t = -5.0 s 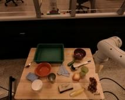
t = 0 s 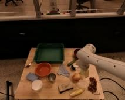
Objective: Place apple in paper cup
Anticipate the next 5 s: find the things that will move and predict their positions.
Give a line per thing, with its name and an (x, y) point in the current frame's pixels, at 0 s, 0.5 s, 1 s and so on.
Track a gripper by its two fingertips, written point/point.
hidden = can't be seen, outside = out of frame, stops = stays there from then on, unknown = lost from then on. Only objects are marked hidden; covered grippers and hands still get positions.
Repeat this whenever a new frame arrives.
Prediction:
red-yellow apple: (76, 77) (76, 77) (76, 77) (76, 77) (76, 77) (76, 77) (76, 77) (76, 77) (76, 76) (77, 75) (77, 74)
robot's right gripper: (87, 77)/(77, 66) (86, 77)/(76, 66) (85, 77)/(75, 67) (85, 77)/(74, 68) (84, 78)/(73, 69) (84, 77)/(73, 70) (84, 79)/(73, 71) (83, 81)/(72, 73) (80, 79)/(74, 76) (77, 76)/(76, 76) (76, 75)/(75, 75)

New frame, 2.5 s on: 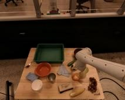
red-yellow apple: (76, 77) (76, 77) (76, 77) (76, 76) (77, 75) (77, 74) (74, 75) (72, 75) (69, 75) (67, 76) (64, 76)
robot's right gripper: (84, 77)/(73, 70) (84, 79)/(73, 71) (83, 81)/(72, 73) (80, 79)/(74, 76) (77, 76)/(76, 76) (76, 75)/(75, 75) (75, 72)/(74, 72) (73, 69)/(73, 69) (71, 70)/(69, 70) (69, 71)/(67, 70) (66, 72)/(64, 72)

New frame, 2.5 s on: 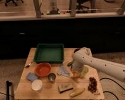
red-yellow apple: (77, 74) (74, 75) (72, 75) (69, 75) (67, 76) (64, 76) (62, 77) (59, 77) (57, 77) (54, 78) (52, 78)
robot's right gripper: (76, 75)/(75, 75) (75, 72)/(74, 72) (73, 69)/(73, 69) (71, 70)/(69, 70) (69, 71)/(67, 70) (66, 72)/(64, 72) (61, 73)/(60, 72) (58, 74)/(57, 74) (55, 75)/(53, 75) (53, 77)/(51, 77) (50, 79)/(48, 78)

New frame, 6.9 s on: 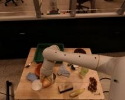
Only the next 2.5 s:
red-yellow apple: (46, 83) (44, 81) (42, 81) (39, 81) (37, 81) (34, 82)
robot's right gripper: (45, 84)/(43, 84) (42, 82)/(40, 82) (40, 82)/(38, 82) (37, 82)/(35, 82) (35, 83)/(32, 83) (40, 83)/(25, 84)

